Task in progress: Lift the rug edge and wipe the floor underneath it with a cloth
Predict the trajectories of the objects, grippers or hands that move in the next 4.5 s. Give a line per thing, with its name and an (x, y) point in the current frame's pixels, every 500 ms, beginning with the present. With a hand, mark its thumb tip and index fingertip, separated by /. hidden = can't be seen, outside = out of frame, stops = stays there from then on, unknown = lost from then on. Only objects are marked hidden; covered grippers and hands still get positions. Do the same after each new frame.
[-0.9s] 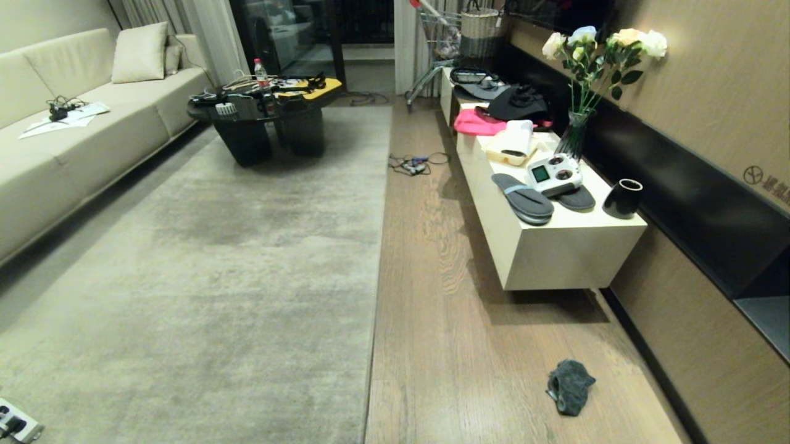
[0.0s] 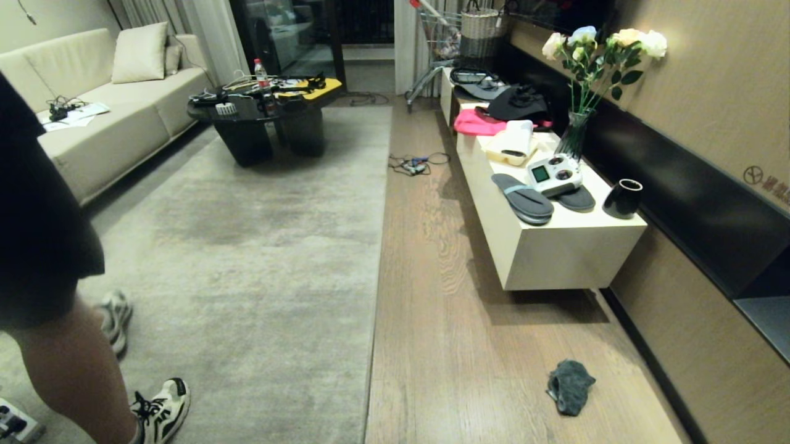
black laptop: hidden hidden hidden (69, 89) (30, 134) (35, 146) (39, 155) (42, 161) stops
hand on the left: outside (127, 36)/(126, 47) (117, 82)/(123, 94) (71, 143)/(79, 154) (4, 170)/(4, 178) outside outside outside (10, 169)/(22, 175) (11, 170)/(23, 176)
hand on the right: outside outside outside (69, 109)/(90, 107) (35, 153)/(51, 146) (51, 156)/(64, 151) (74, 156)/(86, 151) (91, 161)/(104, 161) stops

